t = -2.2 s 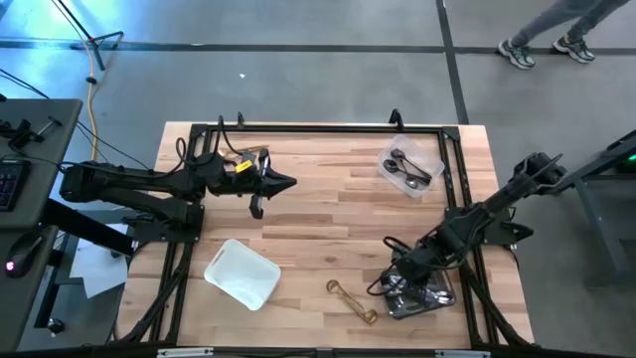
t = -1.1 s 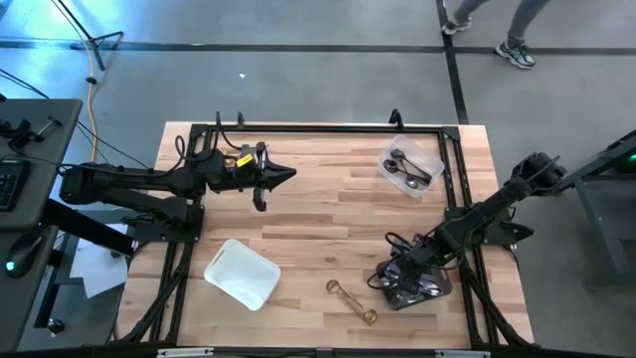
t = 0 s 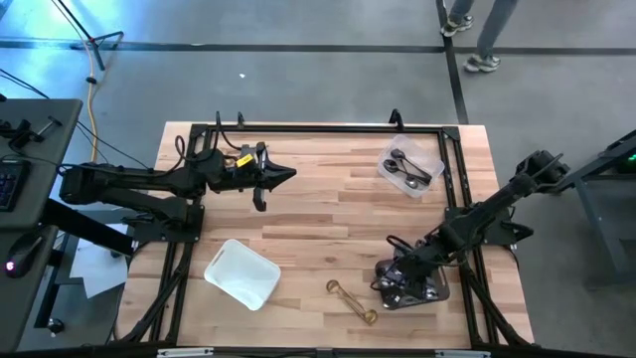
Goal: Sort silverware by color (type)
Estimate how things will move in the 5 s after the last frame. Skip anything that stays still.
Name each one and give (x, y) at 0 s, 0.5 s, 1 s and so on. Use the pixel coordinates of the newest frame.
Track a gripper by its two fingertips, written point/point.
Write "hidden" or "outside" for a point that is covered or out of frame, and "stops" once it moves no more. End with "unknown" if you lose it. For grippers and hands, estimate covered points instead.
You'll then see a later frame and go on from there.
robot's left gripper: (297, 172)/(297, 172) (292, 173)/(292, 173) (285, 169)/(285, 169) (288, 172)/(288, 172) (288, 173)/(288, 173) (288, 173)/(288, 173) (288, 173)/(288, 173) (288, 173)/(288, 173) (288, 173)/(288, 173) (288, 170)/(288, 170) (266, 140)/(269, 142)
robot's right gripper: (407, 288)/(410, 278) (385, 273)/(388, 262) (330, 177)/(332, 166) (331, 176)/(331, 171) stops

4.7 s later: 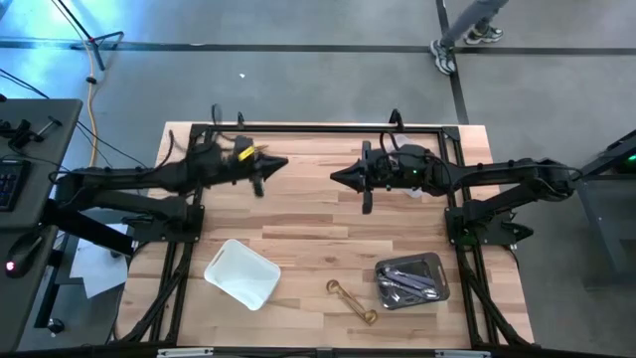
gold spoon: (242, 154) (242, 154) (242, 154) (242, 154) (242, 155) (247, 160) (254, 168) (281, 185) (296, 188) (295, 181) (293, 173)
robot's left gripper: (288, 160)/(288, 161) (251, 137)/(256, 139) (243, 153)/(251, 156) (240, 151)/(248, 155) (241, 159)/(249, 163) (244, 165)/(248, 167) (248, 170)/(249, 170) (278, 188)/(278, 188) (303, 200)/(303, 200) (294, 173)/(294, 173) (296, 174)/(296, 174)

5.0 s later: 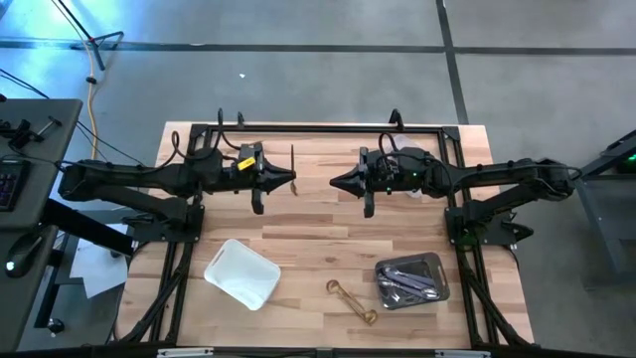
gold spoon: (293, 173) (293, 173) (293, 173) (293, 173) (293, 174) (305, 179) stops
robot's left gripper: (296, 174)/(296, 174) (296, 174)/(296, 174) (296, 174)/(296, 174) (296, 175)/(296, 175) (296, 175)/(296, 175) (307, 180)/(307, 180) (311, 181)/(311, 181) (306, 177)/(306, 177) (306, 176)/(306, 176) (306, 175)/(306, 178) (303, 172)/(303, 182)
robot's right gripper: (330, 182)/(330, 181) (330, 181)/(330, 181) (331, 186)/(331, 186) (331, 184)/(331, 184) (330, 180)/(332, 169) (314, 175)/(316, 163) (299, 179)/(300, 170) (298, 174)/(299, 166) (298, 170)/(299, 170) stops

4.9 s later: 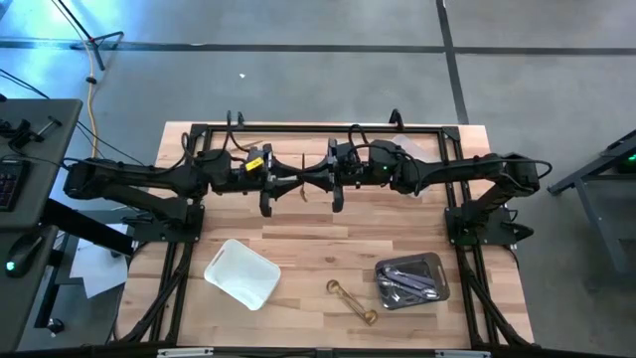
gold spoon: (303, 180) (321, 175) (356, 179) (370, 181) (357, 182) (332, 182) (310, 183) (309, 182) (309, 181) (303, 180) (292, 177)
robot's left gripper: (304, 172)/(305, 181) (287, 175)/(287, 185) (281, 172)/(281, 182) (281, 171)/(281, 180) (285, 170)/(286, 180) (308, 176)/(309, 185) (313, 184)/(313, 194) (313, 178)/(313, 188) (313, 182)/(313, 185) (313, 184)/(313, 184) (295, 180)/(295, 180)
robot's right gripper: (298, 175)/(298, 174) (315, 172)/(315, 171) (363, 177)/(363, 177) (366, 175)/(366, 174) (360, 175)/(360, 175) (317, 177)/(317, 177) (304, 178)/(304, 178) (304, 177)/(304, 176) (304, 177)/(304, 176) (304, 178)/(304, 175) (322, 180)/(323, 169)

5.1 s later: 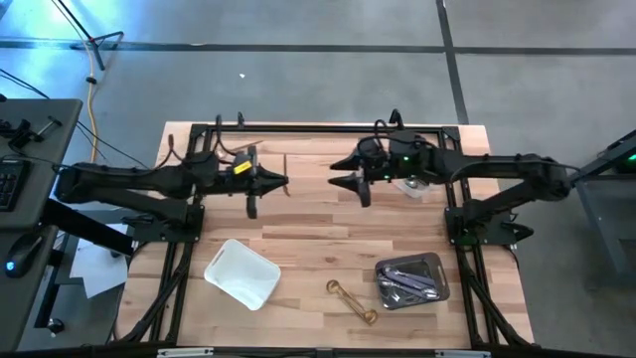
gold spoon: (286, 177) (277, 175) (269, 174) (269, 174) (271, 185) (251, 230) (241, 267) (245, 274) stops
robot's left gripper: (289, 179)/(289, 179) (273, 176)/(273, 176) (273, 177)/(273, 178) (273, 178)/(273, 178) (274, 179)/(274, 179) (258, 229)/(258, 229) (240, 268)/(240, 268) (240, 273)/(240, 273) (242, 269)/(241, 271) (238, 273)/(236, 279) (254, 240)/(252, 246)
robot's right gripper: (329, 180)/(330, 169) (349, 189)/(350, 177) (351, 188)/(351, 176) (351, 183)/(351, 182) (351, 182)/(351, 182) stops

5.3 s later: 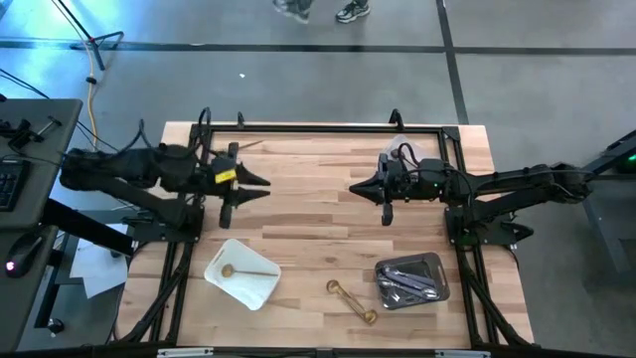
robot's left gripper: (270, 185)/(270, 192) (292, 183)/(292, 189) (298, 187)/(297, 192) (298, 188)/(297, 193) (298, 188)/(297, 194) (298, 189)/(297, 195) stops
robot's right gripper: (349, 189)/(349, 189) (350, 191)/(350, 191) (350, 191)/(350, 191) (350, 189)/(350, 189) (339, 214)/(339, 214) (330, 274)/(330, 274) (340, 303)/(340, 303) (348, 298)/(349, 296) (347, 294)/(350, 289) (350, 299)/(354, 289) (350, 299)/(354, 289)

